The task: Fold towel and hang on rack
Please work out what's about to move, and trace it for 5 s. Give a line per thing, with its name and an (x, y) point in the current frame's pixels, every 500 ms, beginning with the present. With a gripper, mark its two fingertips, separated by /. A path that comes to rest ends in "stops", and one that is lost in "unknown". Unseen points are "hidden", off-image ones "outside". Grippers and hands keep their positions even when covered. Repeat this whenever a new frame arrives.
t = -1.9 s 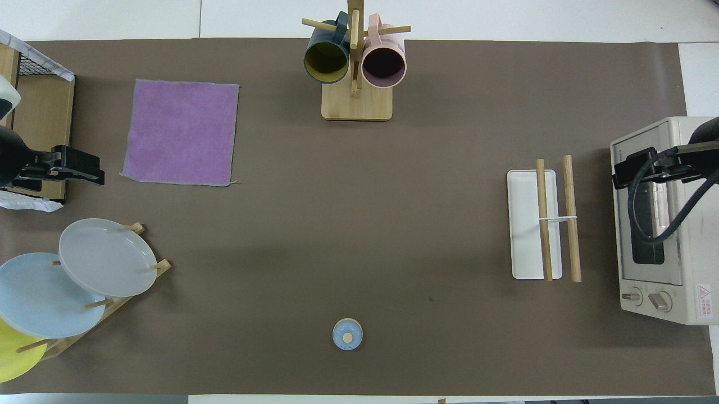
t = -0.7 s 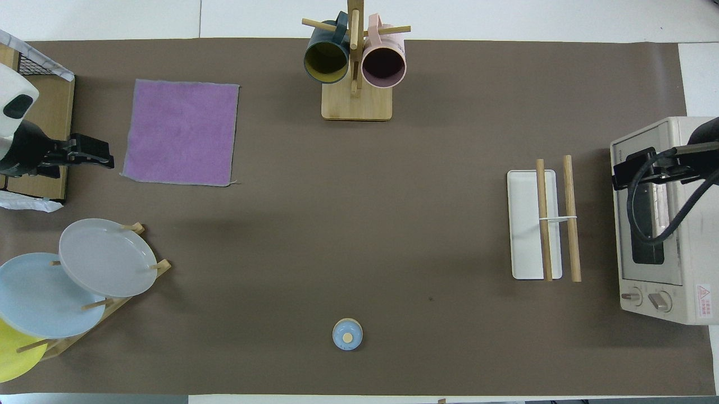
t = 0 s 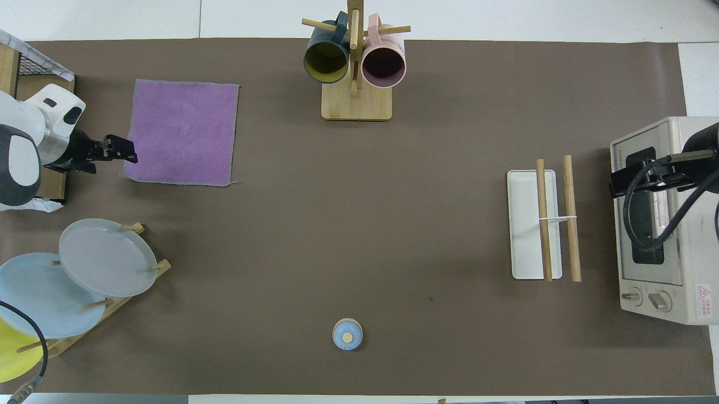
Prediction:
purple and grey towel: (182, 132) (182, 132) (182, 132) (182, 132) (187, 131) (200, 132) (208, 135) (210, 143) stops
robot's left gripper: (144, 156)/(109, 167) (139, 162)/(111, 172) (131, 168)/(125, 171) (128, 169)/(127, 170) (124, 153)/(123, 153) (195, 160)/(194, 160) (218, 189)/(205, 186) (186, 166)/(147, 163) (197, 156)/(164, 157) (203, 160)/(173, 161) (200, 161)/(181, 162)

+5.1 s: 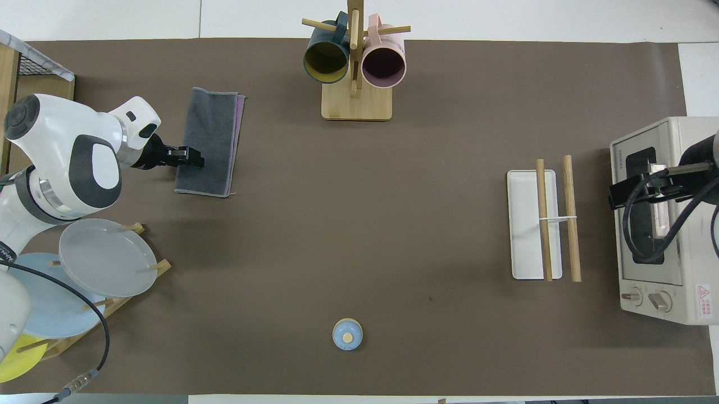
purple and grey towel: (210, 143) (209, 142) (209, 139) (215, 142) (293, 164) (332, 175) (346, 175) (343, 177) (342, 178) (369, 187) (395, 195)
robot's left gripper: (199, 161)/(182, 162) (193, 162)/(191, 162) (188, 139)/(185, 140) (213, 126)/(211, 129) (284, 144)/(283, 149) (335, 153)/(336, 158) (340, 157)/(341, 162) (338, 160)/(339, 164) (337, 158)/(338, 163) (336, 162)/(337, 167) (334, 162)/(340, 179)
robot's right gripper: (676, 196)/(615, 203) (675, 201)/(615, 208) (674, 202)/(614, 209) (675, 203)/(615, 210) (628, 211)/(577, 197) (480, 207)/(455, 153) (404, 209)/(394, 149) (376, 194)/(371, 137) (360, 185)/(355, 148) (355, 171)/(355, 170) (373, 187)/(373, 186)

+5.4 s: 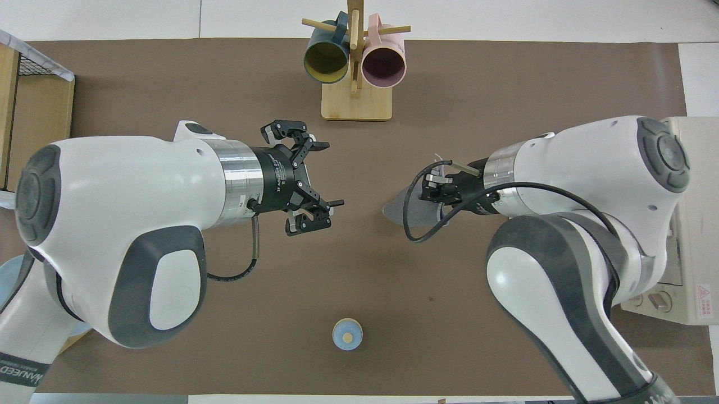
purple and grey towel: (418, 203) (478, 219) (541, 215) (556, 217) stops
robot's left gripper: (317, 144)/(330, 200) (220, 144)/(210, 198) (137, 143)/(104, 180) (106, 151)/(51, 168) (117, 174)/(61, 183) (114, 172)/(57, 179) (112, 174)/(54, 181) stops
robot's right gripper: (441, 197)/(440, 197) (517, 204)/(516, 204) (570, 203)/(569, 203) (594, 212)/(593, 212) (601, 213)/(584, 216) (622, 207)/(580, 216) (669, 187)/(619, 201) (702, 175)/(645, 190) (700, 191)/(638, 200) (694, 188)/(631, 196) (701, 184)/(637, 191)

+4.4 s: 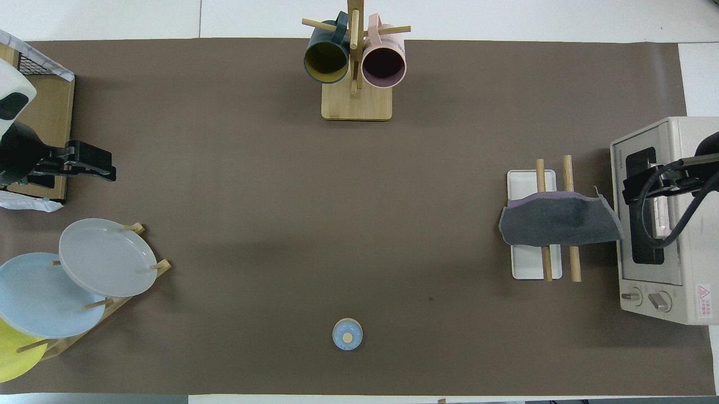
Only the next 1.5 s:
robot's right gripper: (693, 188)/(630, 196) (699, 184)/(636, 191) (706, 182)/(643, 189) (712, 180)/(648, 186)

